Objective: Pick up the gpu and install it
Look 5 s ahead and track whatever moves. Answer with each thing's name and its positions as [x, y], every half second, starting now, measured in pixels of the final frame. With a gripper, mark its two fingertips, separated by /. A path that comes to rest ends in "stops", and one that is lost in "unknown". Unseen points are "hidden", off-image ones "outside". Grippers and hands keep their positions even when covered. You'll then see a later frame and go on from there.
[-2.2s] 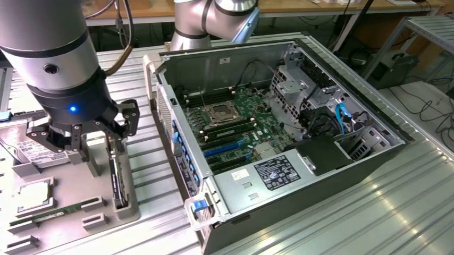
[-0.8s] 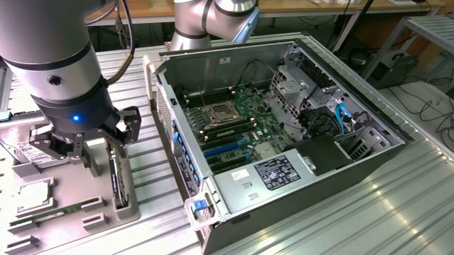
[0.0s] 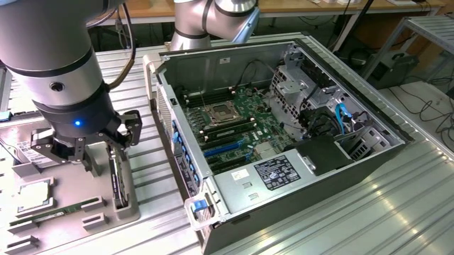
gripper: [123, 158]/[92, 167] [124, 161]/[93, 169] [125, 163]/[94, 171] [125, 164]/[94, 173] [124, 166]/[94, 175] [124, 168]/[94, 176] [124, 168]/[94, 176] [124, 166]/[94, 174] [127, 167]/[98, 175] [128, 170]/[99, 177] [129, 172]/[101, 179]

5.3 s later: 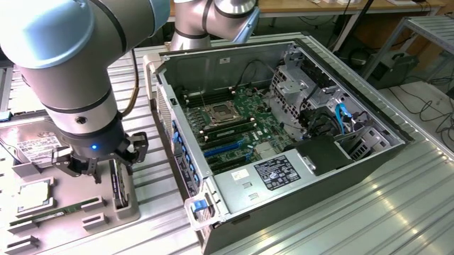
graphics card: [118, 178] [117, 177] [115, 175] [114, 174] [113, 173] [112, 172] [111, 171] [110, 169] stops
gripper: [130, 172]/[101, 179] [130, 174]/[103, 180] [130, 175]/[104, 181] [127, 177]/[108, 181] [121, 172]/[111, 175] [118, 165]/[108, 168] [118, 164]/[107, 167] stops

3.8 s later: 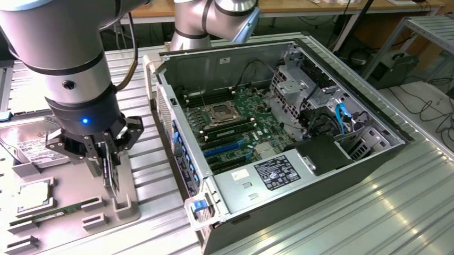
graphics card: [110, 169] [110, 168] [109, 167] [109, 166] [108, 165] [108, 163] [107, 162] [106, 161] [106, 159] stops
gripper: [117, 162]/[106, 165] [117, 162]/[106, 164] [117, 161]/[106, 164] [116, 161]/[105, 163] [116, 159]/[104, 161] [115, 158]/[104, 160] [115, 156]/[103, 159] [114, 155]/[103, 157] stops

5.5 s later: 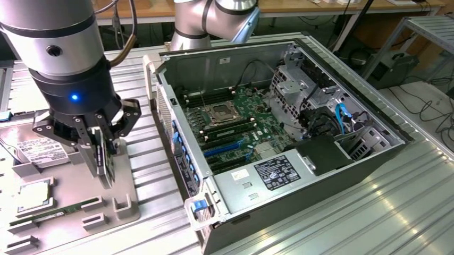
graphics card: [105, 157] [104, 155] [103, 154] [103, 153] [103, 152] [102, 150] [101, 149] [101, 148] [101, 146] stops
gripper: [113, 151]/[101, 154] [112, 150]/[100, 153] [112, 149]/[100, 152] [112, 148]/[100, 151] [111, 148]/[99, 150] [111, 147]/[98, 149] [110, 145]/[98, 148] [110, 144]/[97, 147] stops

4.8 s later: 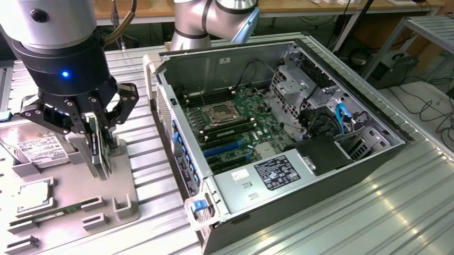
graphics card: [100, 145] [99, 143] [98, 140] [97, 138] [96, 135] [95, 133] [94, 130] [92, 126] [91, 122] [89, 118] [88, 115]
gripper: [109, 142]/[96, 145] [108, 140]/[95, 143] [107, 138]/[94, 141] [106, 135]/[93, 138] [105, 133]/[92, 135] [104, 130]/[91, 133] [103, 128]/[89, 130] [102, 125]/[88, 127] [101, 121]/[86, 124] [99, 118]/[85, 121] [98, 115]/[83, 118]

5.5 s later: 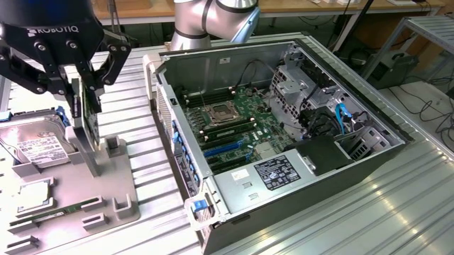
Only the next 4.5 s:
graphics card: [87, 110] [85, 107] [84, 103] [82, 100] [82, 98] [83, 98] [85, 97] [86, 96] [91, 95] [96, 94]
gripper: [96, 110]/[81, 112] [95, 107]/[79, 109] [94, 103]/[78, 106] [92, 100]/[76, 102] [91, 97]/[75, 100] [91, 97]/[75, 99] [92, 97]/[76, 99] [96, 96]/[80, 98] [100, 95]/[84, 98] [104, 95]/[88, 97]

